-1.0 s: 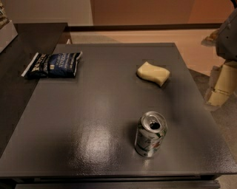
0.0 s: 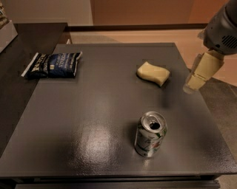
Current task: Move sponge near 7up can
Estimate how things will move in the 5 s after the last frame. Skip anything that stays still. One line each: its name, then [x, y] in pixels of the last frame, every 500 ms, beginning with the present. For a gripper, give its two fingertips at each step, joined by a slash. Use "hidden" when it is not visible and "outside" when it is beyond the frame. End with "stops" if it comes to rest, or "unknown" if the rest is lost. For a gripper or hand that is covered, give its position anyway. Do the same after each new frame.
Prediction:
yellow sponge: [153, 74] [153, 74] [153, 74] [153, 74] [153, 74] [153, 74] [153, 74] [154, 74] [157, 72] [161, 77] [164, 85]
robot gripper: [188, 91]/[199, 36] [172, 80]/[192, 35] [159, 78]/[180, 40] [154, 83]/[173, 48] [151, 87]/[168, 53] [149, 88]/[164, 59] [152, 85]/[160, 68] [155, 82]/[160, 72] [158, 81]/[163, 70] [162, 86]/[167, 75] [166, 95]/[171, 82]

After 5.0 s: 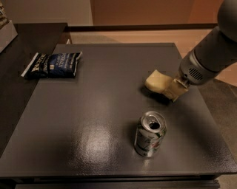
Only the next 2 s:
yellow sponge: [164, 85] [166, 96] [168, 105] [167, 113] [166, 116]
robot gripper: [166, 95]/[171, 82] [168, 107]/[174, 93] [170, 117]/[176, 102] [170, 128]/[178, 106] [167, 139]/[183, 100]

